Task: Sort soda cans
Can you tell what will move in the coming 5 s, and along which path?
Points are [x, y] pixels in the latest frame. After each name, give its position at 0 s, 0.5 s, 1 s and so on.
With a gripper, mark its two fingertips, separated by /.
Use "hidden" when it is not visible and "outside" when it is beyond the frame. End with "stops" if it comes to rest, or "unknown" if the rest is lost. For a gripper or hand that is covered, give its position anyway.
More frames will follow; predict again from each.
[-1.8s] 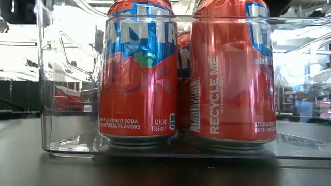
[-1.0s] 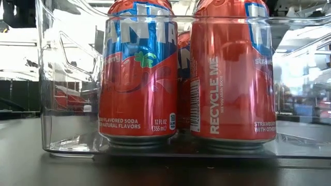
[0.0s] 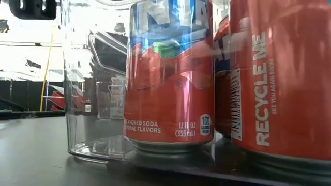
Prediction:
clear plastic bin of red Fanta cans: [204, 87] [204, 87] [204, 87] [211, 89] [227, 93] [237, 94] [239, 90] [240, 86] [248, 85] [258, 87] [264, 90]
robot's left gripper: outside [88, 32]/outside [96, 37]/[105, 0] [111, 43]/[116, 29] [154, 50]/[155, 50] [171, 64]/[171, 64] [172, 53]/[176, 40] [133, 48]/[138, 38] [126, 51]/[131, 41] [114, 61]/[120, 53] [112, 61]/[117, 53]
robot's right gripper: outside outside [320, 14]/outside outside outside [286, 30]/[287, 31] [220, 48]/[227, 53] [201, 63]/[207, 68] [210, 83]/[212, 84] [234, 84]/[234, 84] [261, 83]/[261, 83]

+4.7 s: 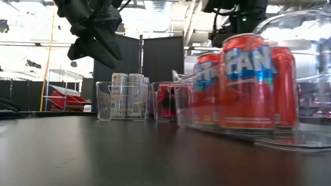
clear plastic bin of red Fanta cans: [263, 88] [265, 92] [268, 95] [270, 99] [259, 100] [248, 101] [237, 102] stops
robot's left gripper: [114, 61]/[119, 53] [112, 61]/[117, 53] [112, 61]/[116, 54] [89, 75]/[91, 71] [86, 79]/[87, 76] [99, 80]/[102, 76] [100, 81]/[104, 77] [100, 81]/[104, 77] [100, 81]/[105, 77] [100, 80]/[106, 75] [101, 65]/[106, 58]
robot's right gripper: [243, 85]/[243, 85] [270, 86]/[271, 86] [268, 87]/[269, 87] [255, 92]/[256, 92] [244, 97]/[245, 97] [239, 99]/[239, 99] [232, 97]/[233, 97] [234, 96]/[234, 97] [233, 96]/[235, 97] [226, 86]/[238, 89] [229, 44]/[240, 52]

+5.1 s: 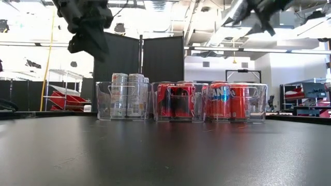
robot's left gripper: [103, 59]/[107, 52] [123, 3]/outside outside outside outside [99, 14]/[99, 14] [95, 27]/[95, 27] [91, 30]/[91, 30] [89, 39]/[89, 39] [88, 43]/[88, 43] [84, 56]/[84, 56]
robot's right gripper: [230, 29]/[239, 40] outside outside outside outside outside [274, 7]/[274, 7] [270, 17]/[270, 17] [261, 27]/[261, 27] [261, 35]/[261, 35] [258, 50]/[258, 50]

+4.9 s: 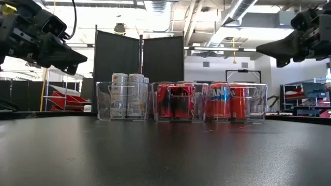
robot's left gripper: [85, 54]/[85, 54] [81, 50]/[81, 50] [75, 41]/[75, 41] [73, 45]/[73, 45] [75, 44]/[75, 44] [76, 51]/[76, 51] stops
robot's right gripper: [259, 48]/[259, 48] [257, 52]/[257, 52] [257, 51]/[257, 51] [257, 47]/[257, 47] [259, 49]/[259, 49] [264, 47]/[264, 47] [268, 45]/[268, 45] [264, 48]/[264, 48] stops

